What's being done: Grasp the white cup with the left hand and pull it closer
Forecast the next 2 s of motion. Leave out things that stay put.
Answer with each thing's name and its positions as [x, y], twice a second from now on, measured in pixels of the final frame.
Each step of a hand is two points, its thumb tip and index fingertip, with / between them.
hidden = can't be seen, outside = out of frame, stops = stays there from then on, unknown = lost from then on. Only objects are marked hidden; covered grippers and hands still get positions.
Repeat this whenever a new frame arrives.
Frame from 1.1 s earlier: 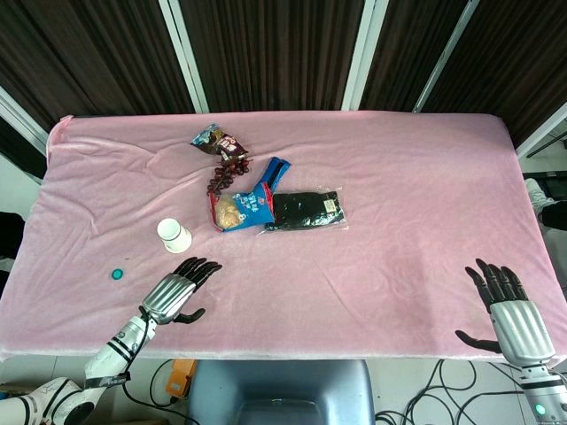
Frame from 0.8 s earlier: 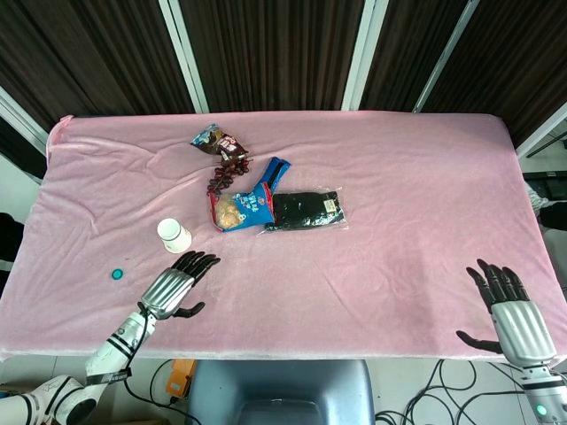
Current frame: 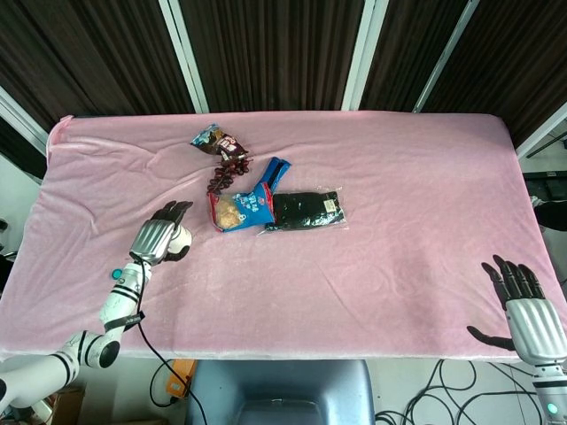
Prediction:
white paper cup: [175, 236] [176, 238] [152, 247] [122, 265] [120, 267]
left robot hand: [188, 247]/[192, 203] [184, 245]/[187, 227] [159, 255]/[162, 236] [131, 272]/[132, 248] [129, 276]/[129, 232]
right robot hand: [468, 328]/[482, 263] [466, 328]/[480, 264] [463, 329]/[476, 265] [458, 330]/[469, 266] [462, 329]/[474, 266]

